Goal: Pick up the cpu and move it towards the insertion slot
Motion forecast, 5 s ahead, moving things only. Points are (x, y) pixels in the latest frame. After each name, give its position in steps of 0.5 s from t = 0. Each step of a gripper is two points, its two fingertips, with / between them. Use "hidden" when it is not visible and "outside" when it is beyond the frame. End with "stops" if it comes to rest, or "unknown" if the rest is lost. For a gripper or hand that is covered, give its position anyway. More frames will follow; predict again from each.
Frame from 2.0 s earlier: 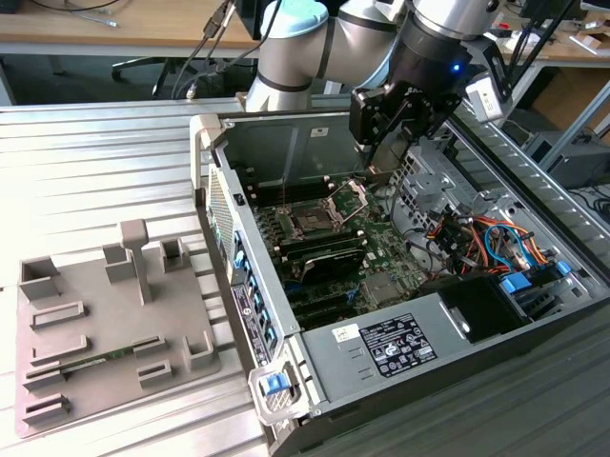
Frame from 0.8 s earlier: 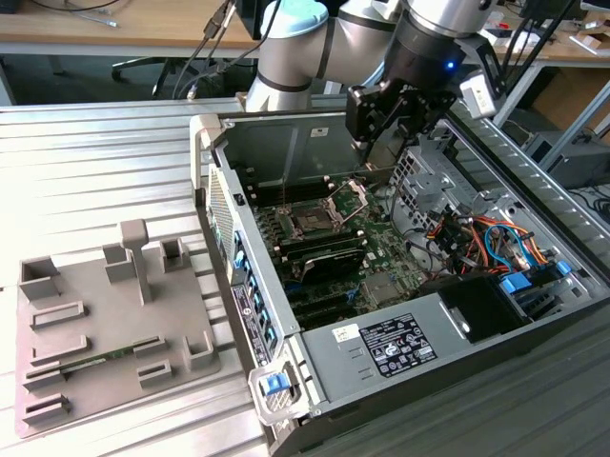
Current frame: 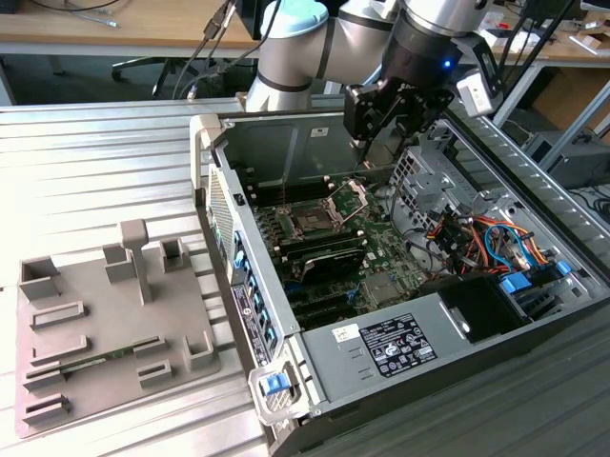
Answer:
square CPU chip: (377, 164) (377, 162) (376, 161) (374, 161) (373, 159) (372, 158) (371, 158) stops
gripper: (387, 154)/(359, 158) (386, 153)/(358, 157) (385, 152)/(357, 156) (384, 151)/(356, 155) (382, 150)/(355, 154) (381, 149)/(354, 153) (380, 148)/(353, 152) stops

